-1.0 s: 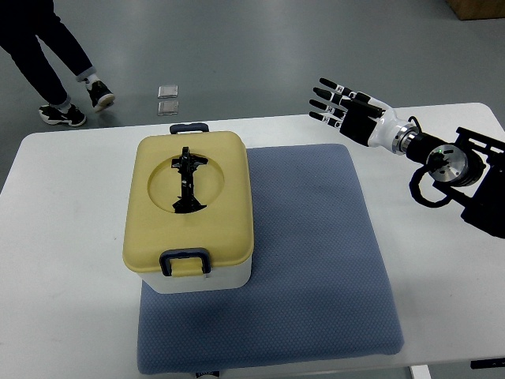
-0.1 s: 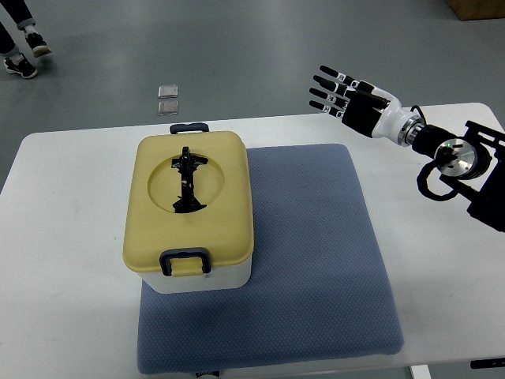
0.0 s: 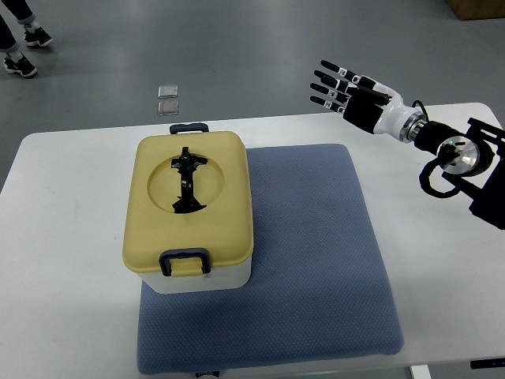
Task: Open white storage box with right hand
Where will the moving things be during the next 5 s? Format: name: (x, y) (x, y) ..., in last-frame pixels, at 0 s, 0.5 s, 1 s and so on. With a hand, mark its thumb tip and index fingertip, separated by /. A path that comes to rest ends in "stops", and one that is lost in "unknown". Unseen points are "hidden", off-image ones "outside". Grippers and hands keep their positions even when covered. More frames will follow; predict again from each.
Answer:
yellow box lid with black handle: (189, 199) (189, 199) (189, 199) (189, 199) (189, 199) (189, 199) (189, 199) (189, 199) (189, 199) (186, 199) (181, 193)
white and black robot hand: (346, 89)/(321, 62) (319, 85)/(295, 53) (266, 100)/(247, 53) (245, 131)/(199, 73) (226, 149)/(158, 104) (212, 169)/(136, 150) (207, 179)/(144, 171) (199, 177)/(153, 176) (194, 176)/(166, 183) (190, 175)/(169, 183) (184, 161)/(161, 168)

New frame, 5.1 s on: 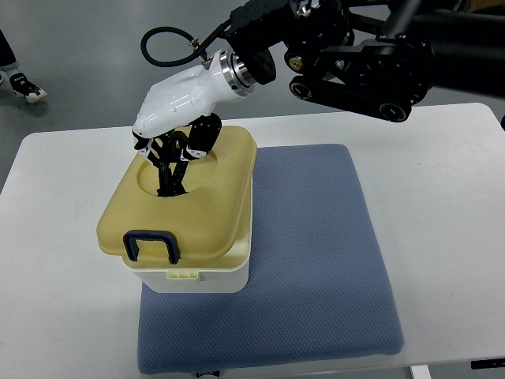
yellow box lid with black handle: (180, 191) (203, 141) (255, 112) (285, 130) (315, 148) (327, 163) (327, 175) (324, 184) (321, 193) (319, 198) (319, 198)
white and black robot hand: (182, 157)/(159, 164) (212, 99)/(188, 104) (272, 68)/(248, 69) (305, 92)/(281, 92) (337, 115)/(314, 116) (350, 135)/(327, 135) (345, 147)/(321, 139) (332, 150)/(303, 126) (320, 153)/(285, 113) (308, 140)/(278, 87) (320, 122)/(295, 85)

